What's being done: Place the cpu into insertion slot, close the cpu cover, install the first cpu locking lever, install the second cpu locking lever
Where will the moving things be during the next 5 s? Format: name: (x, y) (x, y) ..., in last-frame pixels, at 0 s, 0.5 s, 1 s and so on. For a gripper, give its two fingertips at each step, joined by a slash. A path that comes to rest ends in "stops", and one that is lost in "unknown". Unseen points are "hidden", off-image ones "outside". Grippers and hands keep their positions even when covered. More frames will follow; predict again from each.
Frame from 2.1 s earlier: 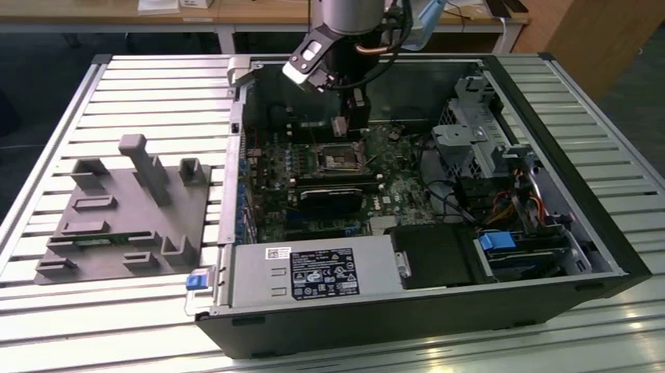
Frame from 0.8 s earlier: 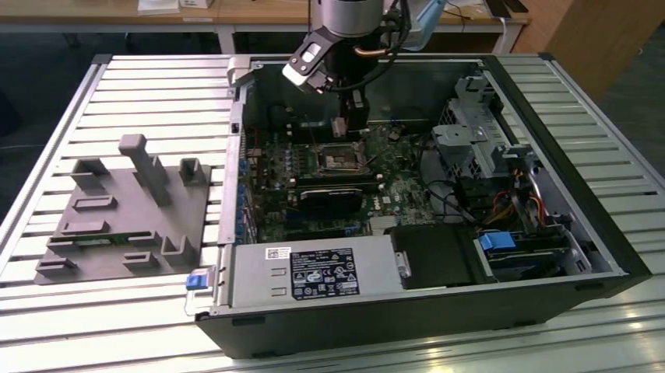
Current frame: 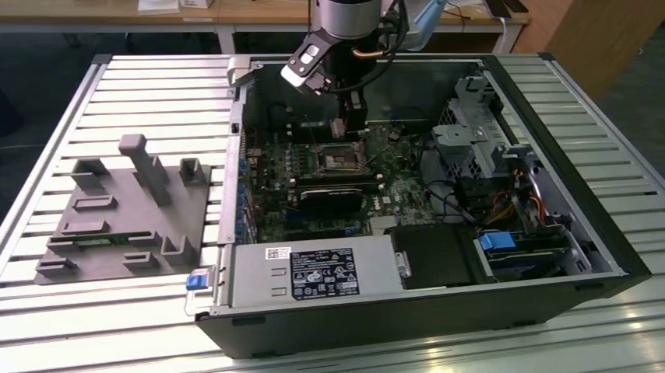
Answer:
silver cpu chip: (345, 127) (344, 129) (343, 130) (343, 132) (342, 133) (342, 135) (341, 136) (341, 138) (341, 140) stops
gripper: (349, 145)/(345, 127) (348, 147)/(344, 128) (347, 148)/(343, 129) (347, 149)/(343, 130) (346, 150)/(342, 132) (346, 152)/(342, 134) (345, 154)/(341, 135) (345, 155)/(341, 136) (345, 158)/(341, 140) stops

